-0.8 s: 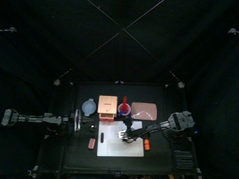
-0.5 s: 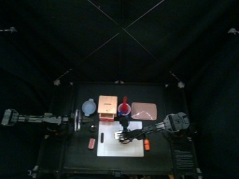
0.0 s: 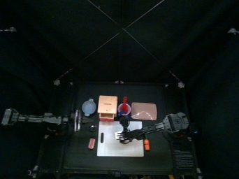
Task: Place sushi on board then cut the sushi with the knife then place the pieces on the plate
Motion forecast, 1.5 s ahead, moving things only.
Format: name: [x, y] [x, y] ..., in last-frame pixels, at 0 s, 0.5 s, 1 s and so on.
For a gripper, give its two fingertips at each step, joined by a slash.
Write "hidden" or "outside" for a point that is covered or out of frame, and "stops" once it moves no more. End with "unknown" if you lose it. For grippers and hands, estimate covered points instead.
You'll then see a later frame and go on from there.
left gripper: [93, 120]/[93, 121] [94, 117]/[94, 118] [95, 113]/[95, 115] [96, 110]/[96, 112]
right gripper: [118, 138]/[127, 137] [123, 125]/[129, 123] [127, 112]/[131, 108] [132, 100]/[133, 94]

